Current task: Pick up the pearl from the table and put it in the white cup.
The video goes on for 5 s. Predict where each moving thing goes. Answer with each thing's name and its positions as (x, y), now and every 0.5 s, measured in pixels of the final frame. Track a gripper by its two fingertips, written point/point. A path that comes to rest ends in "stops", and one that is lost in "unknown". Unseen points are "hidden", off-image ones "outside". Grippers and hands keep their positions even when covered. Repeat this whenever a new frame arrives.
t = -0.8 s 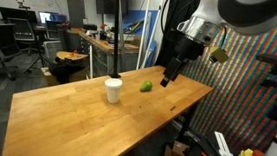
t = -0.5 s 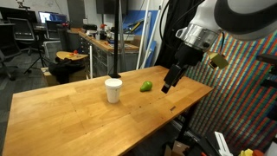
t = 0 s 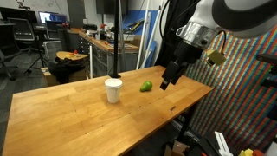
green pear: (147, 86) (147, 86) (147, 86) (147, 86) (147, 86) (147, 86) (147, 86) (147, 86) (147, 86) (148, 84) (146, 76)
gripper: (172, 84)/(163, 89) (169, 80)/(154, 81) (166, 80)/(149, 77) (160, 76)/(144, 73) (153, 75)/(138, 72) (154, 76)/(140, 73) (153, 84)/(140, 81) (153, 84)/(142, 79) (154, 88)/(144, 83) (154, 86)/(146, 82) (153, 78)/(144, 76)

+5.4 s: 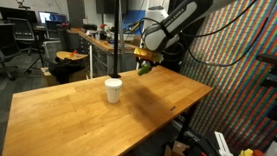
green pear: (145, 69) (135, 64) (124, 65) (117, 68) (113, 80) (109, 88) (109, 89) (113, 87) stops
gripper: (150, 70)/(141, 67) (141, 63)/(130, 62) (130, 63)/(118, 64) (123, 65)/(112, 66) (119, 75)/(108, 77) (121, 72)/(107, 74) (138, 60)/(123, 60) (147, 71)/(132, 71) (147, 78)/(132, 77) stops

